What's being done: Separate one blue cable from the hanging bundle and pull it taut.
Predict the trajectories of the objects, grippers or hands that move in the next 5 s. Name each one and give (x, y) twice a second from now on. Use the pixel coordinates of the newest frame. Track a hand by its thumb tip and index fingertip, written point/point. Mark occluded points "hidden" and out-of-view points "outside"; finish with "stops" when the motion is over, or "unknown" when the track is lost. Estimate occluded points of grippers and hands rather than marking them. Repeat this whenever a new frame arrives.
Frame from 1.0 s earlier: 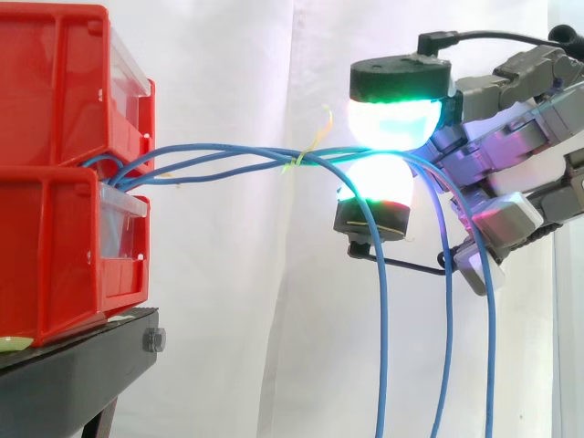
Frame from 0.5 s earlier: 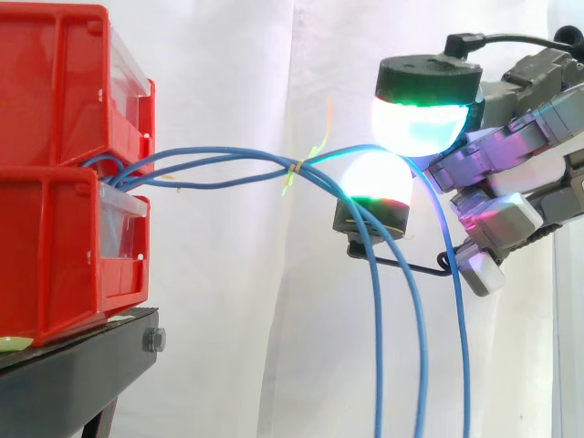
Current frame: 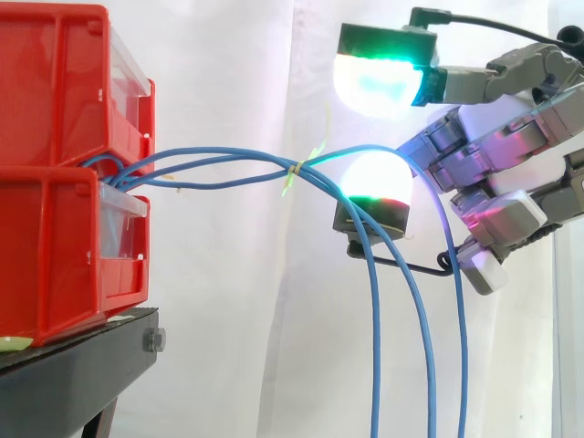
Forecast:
blue cable: (360, 148) (357, 151) (356, 149) (354, 144) (352, 147) (356, 160) (368, 210) (368, 226) (366, 246) (365, 269) (367, 281)
blue cable: (334, 190) (334, 192) (332, 191) (330, 187) (330, 189) (326, 195) (304, 219) (299, 226) (293, 234) (286, 245) (284, 250)
blue cable: (319, 176) (317, 177) (316, 174) (315, 172) (316, 174) (312, 181) (294, 211) (289, 219) (285, 227) (280, 238) (278, 245)
robot hand with glowing fingertips: (379, 158)/(375, 109) (378, 159)/(391, 145) (377, 157)/(393, 139) (374, 152)/(381, 106) (373, 154)/(382, 139) (376, 165)/(386, 152) (393, 217)/(402, 203) (396, 232)/(405, 219) (415, 255)/(423, 242) (440, 282)/(446, 269) (465, 297)/(470, 285)

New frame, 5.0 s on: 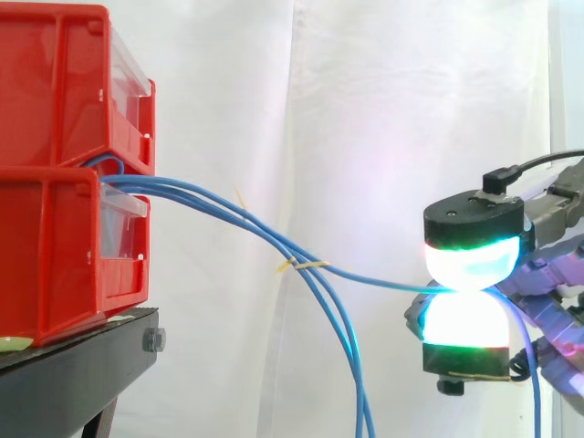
blue cable: (367, 281) (347, 253) (339, 120) (400, 91) (449, 67) (425, 130) (412, 111) stops
blue cable: (284, 250) (184, 278) (200, 282) stops
blue cable: (278, 245) (191, 277) (211, 276) stops
robot hand with glowing fingertips: (465, 297)/(470, 285) (527, 300)/(528, 287) (539, 141)/(550, 127) (519, 103)/(532, 90) (501, 72)/(516, 60) (521, 134)/(537, 123) (502, 122)/(525, 111) stops

